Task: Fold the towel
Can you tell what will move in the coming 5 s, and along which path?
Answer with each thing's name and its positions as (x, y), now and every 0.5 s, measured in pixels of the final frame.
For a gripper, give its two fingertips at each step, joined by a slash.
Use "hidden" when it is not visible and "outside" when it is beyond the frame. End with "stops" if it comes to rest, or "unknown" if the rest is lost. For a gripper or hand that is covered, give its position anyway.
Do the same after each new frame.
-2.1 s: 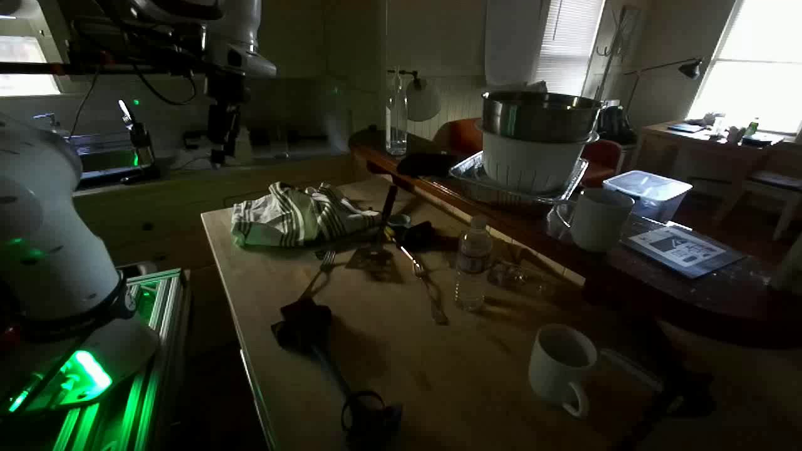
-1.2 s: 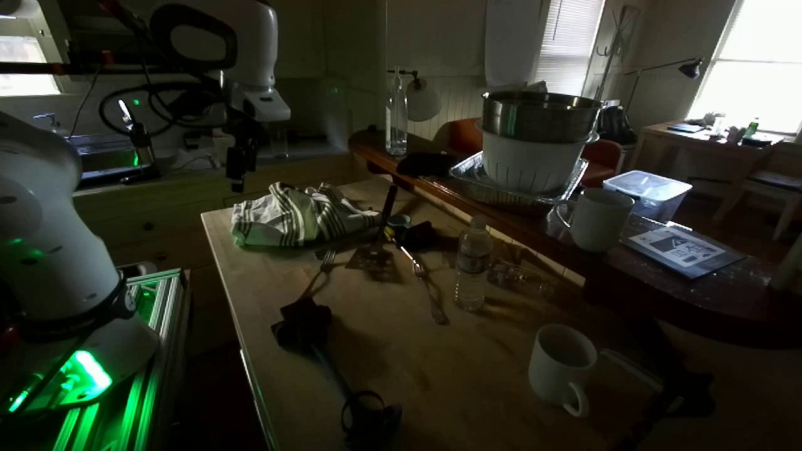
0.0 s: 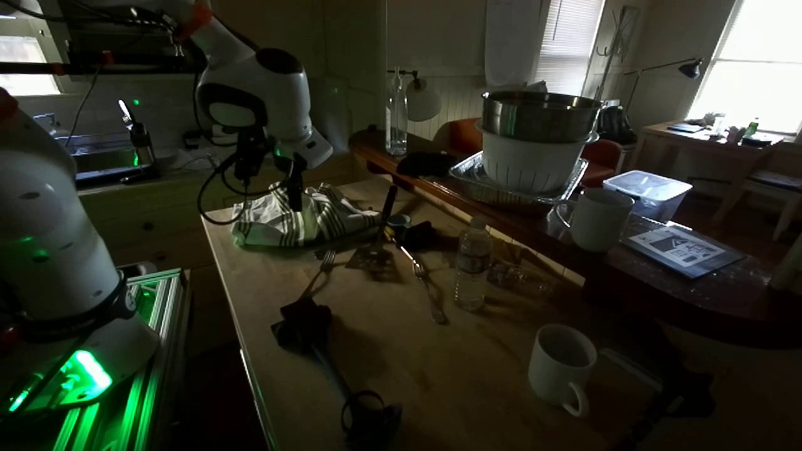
gripper: (297, 211)/(296, 184) (301, 228)/(292, 201) (304, 231)/(294, 204) (313, 237)/(305, 208) (315, 245)/(308, 216) (313, 245)/(306, 221) (305, 240)/(302, 232) (305, 236)/(304, 233) (317, 233)/(316, 231) (322, 234)/(320, 232) (298, 209)/(297, 208)

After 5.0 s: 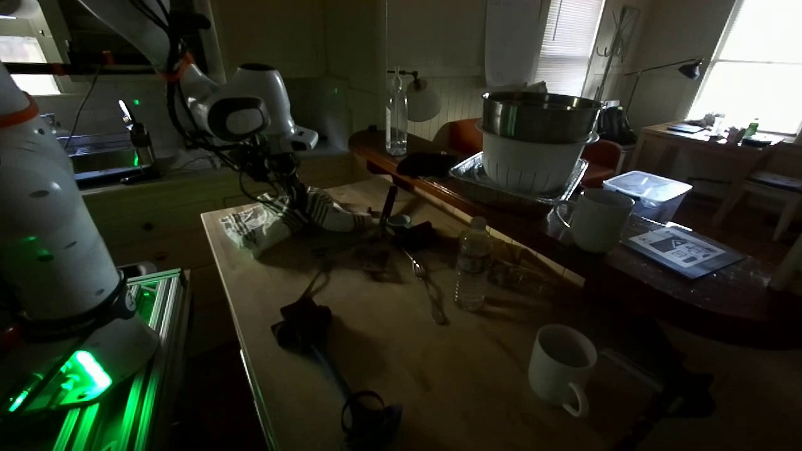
striped white towel: (291, 220) (275, 199) (273, 203) (275, 204) (278, 167) (285, 147) (297, 143) (314, 170) (305, 197) (296, 223) (282, 227)
gripper: (298, 209)/(297, 208) (269, 162)/(267, 161) (259, 175)/(257, 174) (265, 179)/(262, 178) (272, 122)/(270, 120) (256, 77)/(253, 74) (290, 77)/(287, 74) (304, 124)/(301, 122) (269, 180)/(266, 178) (236, 211)/(234, 209) (226, 236)/(216, 224)

